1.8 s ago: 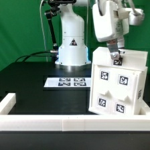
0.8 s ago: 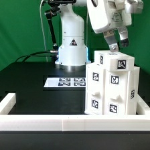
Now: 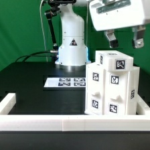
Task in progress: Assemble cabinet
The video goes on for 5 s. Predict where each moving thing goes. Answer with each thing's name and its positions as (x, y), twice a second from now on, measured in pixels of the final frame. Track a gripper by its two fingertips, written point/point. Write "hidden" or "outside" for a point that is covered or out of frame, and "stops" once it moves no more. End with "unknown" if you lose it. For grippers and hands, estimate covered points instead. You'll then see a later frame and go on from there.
white cabinet top block: (114, 60) (114, 60) (114, 60) (114, 60) (113, 60) (111, 60) (110, 60) (109, 60) (112, 60) (116, 60) (120, 59)
white cabinet body with doors: (112, 90) (112, 90) (112, 90) (112, 90) (111, 90) (110, 90) (109, 90) (111, 90) (115, 90) (119, 90) (121, 91)
gripper: (115, 47)/(138, 47) (111, 49)/(142, 46) (104, 51)/(139, 47) (95, 57)/(127, 53) (93, 62)/(125, 57) (99, 62)/(121, 59) (99, 61)/(122, 59) (99, 61)/(121, 60) (103, 60)/(121, 60) (108, 59)/(122, 60) (119, 58)/(123, 60)

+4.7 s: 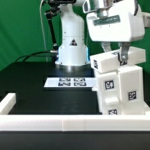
white cabinet top block: (118, 60) (122, 59) (127, 59) (129, 58) (129, 60) stops
white cabinet body with doors: (120, 91) (122, 91) (123, 91) (125, 90) stops
gripper: (111, 58)/(122, 60) (123, 57)/(123, 61) (128, 56)/(123, 61) (132, 56)/(126, 60) (135, 50)/(127, 55) (135, 47)/(129, 52) (128, 47)/(144, 48) (123, 49)/outside (117, 50)/outside (118, 51)/(149, 45) (121, 55)/(141, 49)

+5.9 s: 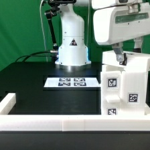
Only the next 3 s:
white cabinet top block: (128, 61) (127, 61) (128, 60) (126, 60) (123, 60) stops
white cabinet body with doors: (125, 91) (124, 91) (124, 91) (122, 91) (118, 90) (117, 90) (117, 90)
gripper: (123, 60)/(136, 55) (120, 60)/(135, 56) (117, 59)/(138, 56) (116, 58)/(139, 55) (114, 58)/(137, 56) (109, 58)/(140, 57) (112, 45)/(145, 42)

